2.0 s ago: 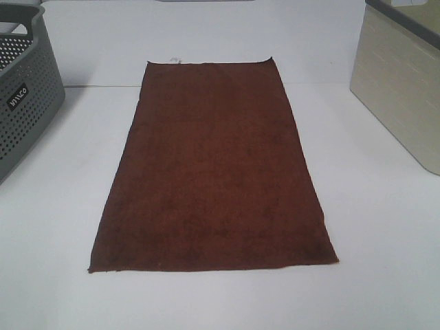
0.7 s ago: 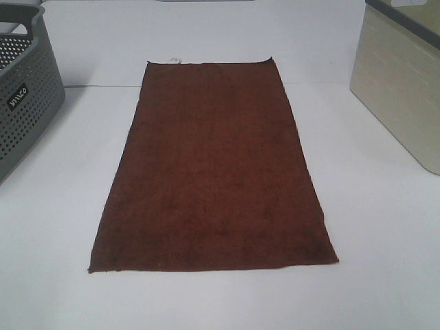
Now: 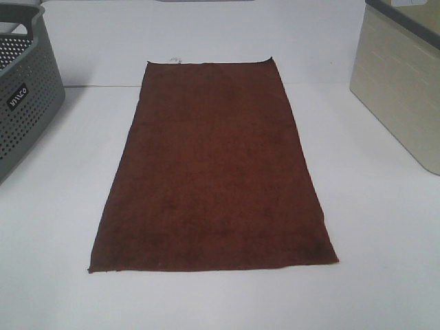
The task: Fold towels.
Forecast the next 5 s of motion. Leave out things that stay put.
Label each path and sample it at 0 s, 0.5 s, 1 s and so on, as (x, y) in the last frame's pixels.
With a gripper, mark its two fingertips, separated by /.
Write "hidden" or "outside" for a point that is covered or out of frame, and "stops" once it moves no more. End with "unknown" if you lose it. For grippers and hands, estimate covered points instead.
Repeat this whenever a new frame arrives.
left gripper: outside outside outside outside outside outside (104, 199)/(66, 221) (115, 209)/(78, 232) (145, 208)/(114, 226) (134, 221)/(132, 225) (128, 219)/(127, 224)
right gripper: outside outside outside outside outside (414, 201)/(436, 217) (348, 209)/(386, 222) (307, 218)/(348, 232) (286, 218)/(322, 230) (304, 227)/(306, 231) (313, 223)/(315, 228)

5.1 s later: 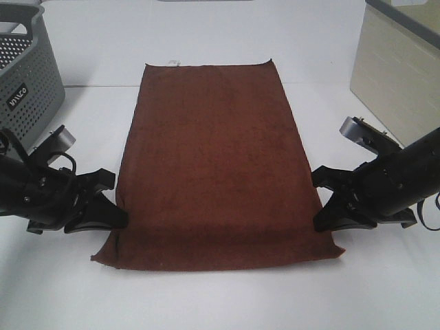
brown towel: (215, 175) (212, 207) (211, 198) (211, 159) (211, 129) (211, 118) (210, 119) (210, 124) stops
left gripper: (127, 219)/(126, 223) (104, 262)/(103, 267) (107, 234)/(105, 239) (127, 151)/(125, 155) (144, 88)/(142, 91) (150, 68)/(147, 72) (154, 69)/(143, 76) (164, 73)/(139, 86) (165, 85)/(133, 99) (152, 108)/(117, 124) (145, 125)/(106, 141)
right gripper: (314, 223)/(316, 228) (328, 264)/(331, 270) (323, 234)/(326, 239) (304, 146)/(307, 150) (290, 82)/(292, 86) (283, 67)/(286, 70) (275, 70)/(288, 73) (268, 76)/(298, 79) (269, 85)/(306, 91) (275, 103)/(312, 114) (273, 120)/(311, 134)

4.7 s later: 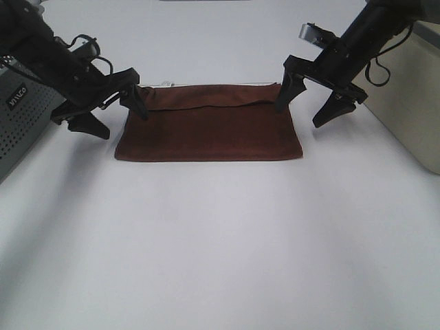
brown towel: (210, 124) (210, 124) (210, 124) (210, 124) (211, 124) (211, 124) (212, 126) (211, 135) (210, 143) (208, 142) (205, 126)
left gripper: (146, 118)/(109, 136) (143, 130)/(105, 146) (150, 133)/(114, 147) (158, 134)/(125, 146) (157, 137)/(127, 147) (156, 139)/(129, 148) (152, 143)/(129, 152) (140, 155)/(124, 162) (128, 167)/(120, 172) (123, 157)/(119, 160) (128, 117)/(126, 120)
right gripper: (277, 111)/(315, 124) (270, 127)/(307, 142) (267, 130)/(303, 142) (266, 129)/(300, 139) (265, 132)/(298, 141) (263, 134)/(295, 143) (266, 139)/(294, 147) (277, 151)/(295, 157) (288, 163)/(297, 167) (292, 153)/(295, 156) (284, 117)/(287, 120)

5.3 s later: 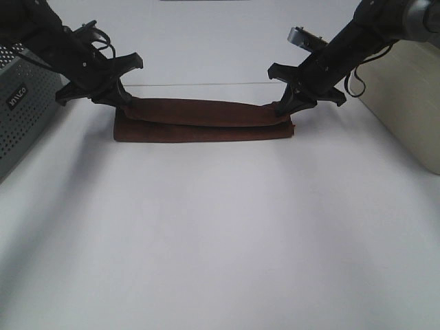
brown towel: (203, 122) (203, 125) (203, 125) (204, 125) (198, 123) (187, 120) (193, 119) (198, 118) (203, 118) stops
left gripper: (131, 103)/(129, 107) (143, 107)/(112, 119) (145, 109)/(107, 125) (145, 117)/(123, 127) (131, 110)/(125, 113) (133, 91)/(125, 95) (170, 86)/(159, 92) (203, 80)/(189, 89) (211, 60)/(188, 82) (160, 13)/(133, 31) (157, 10)/(130, 27)
right gripper: (277, 112)/(280, 114) (265, 107)/(292, 117) (267, 102)/(302, 110) (267, 102)/(302, 110) (267, 103)/(302, 111) (268, 105)/(302, 113) (268, 110)/(302, 120) (267, 113)/(302, 124) (256, 102)/(290, 116) (199, 61)/(227, 85) (185, 90)/(214, 110)

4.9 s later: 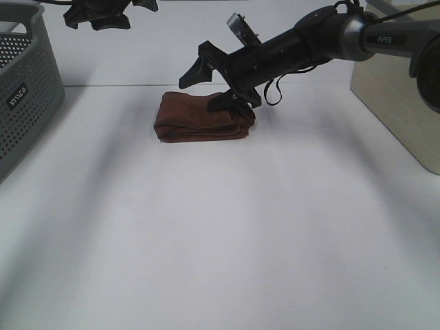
left gripper: (157, 10)/(130, 27) (156, 10)/(129, 27) (151, 12)/(120, 26) outside outside outside outside outside outside outside outside
right gripper: (180, 85)/(209, 107) (201, 100)/(229, 117) (231, 87)/(264, 100) (283, 52)/(328, 58) (364, 52)/(425, 52) outside outside outside outside outside outside

